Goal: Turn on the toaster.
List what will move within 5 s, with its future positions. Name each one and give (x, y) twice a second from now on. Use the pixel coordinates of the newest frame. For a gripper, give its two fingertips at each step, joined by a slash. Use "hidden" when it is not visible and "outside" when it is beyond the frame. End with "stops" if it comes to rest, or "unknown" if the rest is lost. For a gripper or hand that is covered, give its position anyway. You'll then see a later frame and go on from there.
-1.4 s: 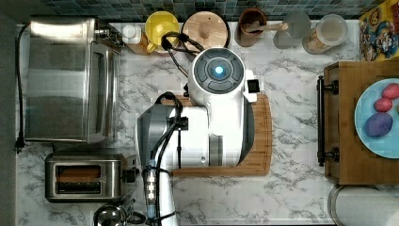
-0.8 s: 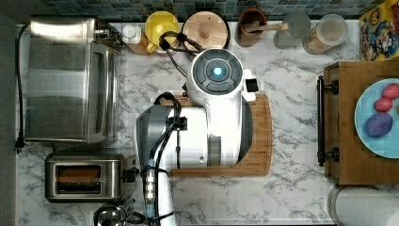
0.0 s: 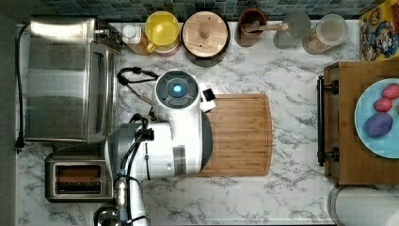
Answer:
gripper: (178, 124)/(173, 122) (156, 144)/(151, 143) (133, 156)/(128, 156) (134, 163)/(128, 163) (143, 177)/(137, 177) (133, 180)/(128, 181) (133, 180)/(128, 181) (135, 178)/(130, 178) (137, 176)/(132, 176) (139, 174)/(133, 174) (140, 172)/(135, 172)

